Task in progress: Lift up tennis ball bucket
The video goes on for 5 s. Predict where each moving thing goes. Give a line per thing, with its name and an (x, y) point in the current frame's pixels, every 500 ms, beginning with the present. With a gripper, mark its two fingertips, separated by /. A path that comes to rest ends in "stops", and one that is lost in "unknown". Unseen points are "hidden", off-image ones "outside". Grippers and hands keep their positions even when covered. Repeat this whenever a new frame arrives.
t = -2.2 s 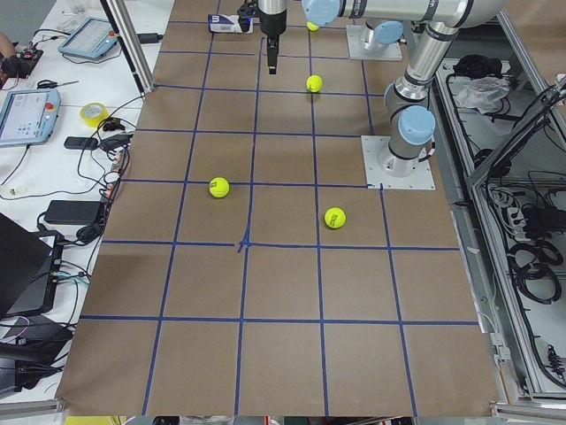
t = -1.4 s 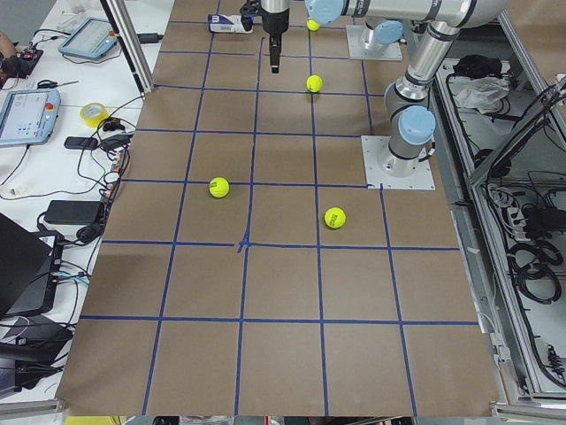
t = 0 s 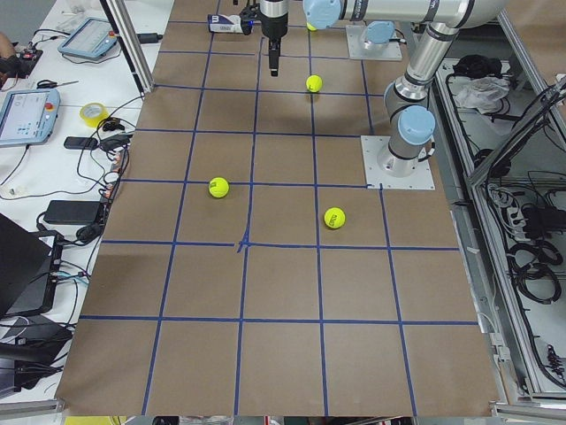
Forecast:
white and blue tennis ball can: (230, 24) (230, 24) (231, 25) (231, 25) (231, 24) (230, 26) (227, 30) (224, 33) (225, 43) (230, 58) (233, 67)
robot's left gripper: (275, 77)/(276, 59) (275, 77)/(276, 60) (276, 79)/(277, 63) (277, 80)/(278, 64) (277, 81)/(278, 64) (278, 82)/(279, 65) (278, 82)/(279, 65) (277, 82)/(278, 65) (276, 86)/(276, 69) (274, 92)/(275, 75) (274, 99)/(275, 81)
robot's right gripper: (236, 7)/outside (228, 28)/(231, 17) (229, 35)/(231, 24) (230, 34)/(230, 23) (234, 34)/(232, 23) (234, 32)/(232, 25) (230, 28)/(229, 21) (227, 40)/(226, 32) (227, 56)/(227, 47) (236, 71)/(234, 62) (243, 78)/(236, 70)

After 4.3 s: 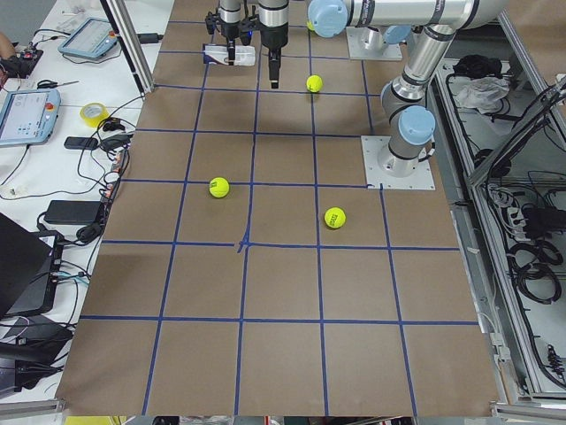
white and blue tennis ball can: (229, 55) (232, 64) (235, 72) (238, 81) (241, 87) (244, 93) (247, 99) (250, 104) (252, 108) (255, 111) (258, 110)
robot's left gripper: (275, 89)/(276, 72) (274, 97)/(275, 79) (274, 101)/(274, 82) (275, 111)/(275, 91) stops
robot's right gripper: (233, 67)/(232, 58) (241, 77)/(236, 68) (244, 79)/(235, 72) (248, 87)/(237, 82) (252, 96)/(239, 92) (257, 102)/(242, 98) (258, 103)/(243, 101) (260, 104)/(244, 102) (265, 106)/(245, 104) (266, 106)/(245, 104) (263, 92)/(242, 90)

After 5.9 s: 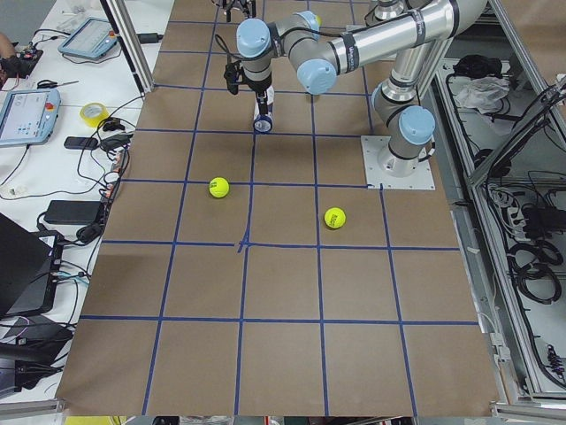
robot's left gripper: (264, 112)/(261, 88) (266, 110)/(264, 85) (260, 113)/(258, 89) (257, 121)/(255, 98) (260, 123)/(259, 100) (264, 124)/(263, 101) (263, 126)/(262, 104) (261, 126)/(260, 104) (261, 124)/(260, 104) (261, 121)/(260, 107) (257, 117)/(257, 109)
robot's right gripper: (247, 32)/(230, 26) (254, 17)/(241, 8) (262, 5)/outside outside outside outside outside outside outside stops

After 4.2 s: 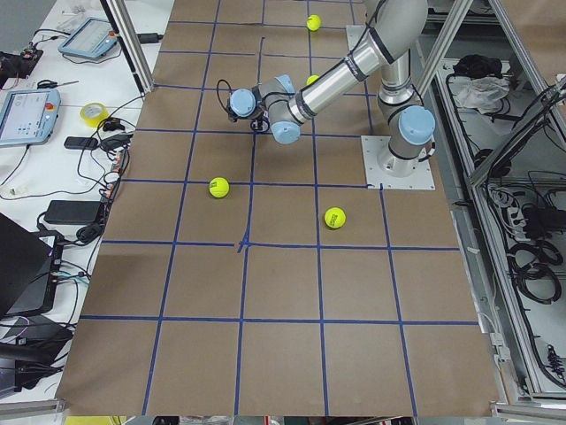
white and blue tennis ball can: (261, 111) (260, 110) (259, 109) (257, 108) (252, 104) (246, 99) (240, 97) (234, 96) (228, 94) (221, 94) (216, 95)
robot's left gripper: (262, 124)/(261, 104) (259, 120)/(258, 107) (258, 116)/(257, 112) (256, 114)/(255, 112) (248, 109)/(248, 108) (242, 100)/(241, 99) (234, 87)/(233, 86) (229, 82)/(229, 82) (221, 78)/(221, 77) (217, 78)/(217, 78) (212, 76)/(212, 75)

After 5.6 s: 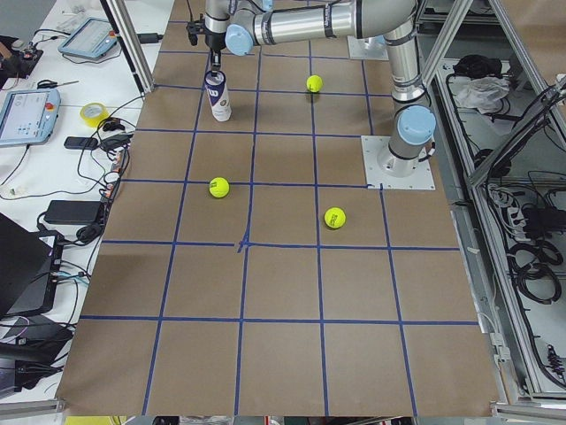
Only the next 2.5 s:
robot's left gripper: (214, 77)/(214, 76) (217, 75)/(216, 66) (227, 65)/(225, 49) (240, 60)/(238, 43) (245, 67)/(245, 49) (255, 76)/(255, 58)

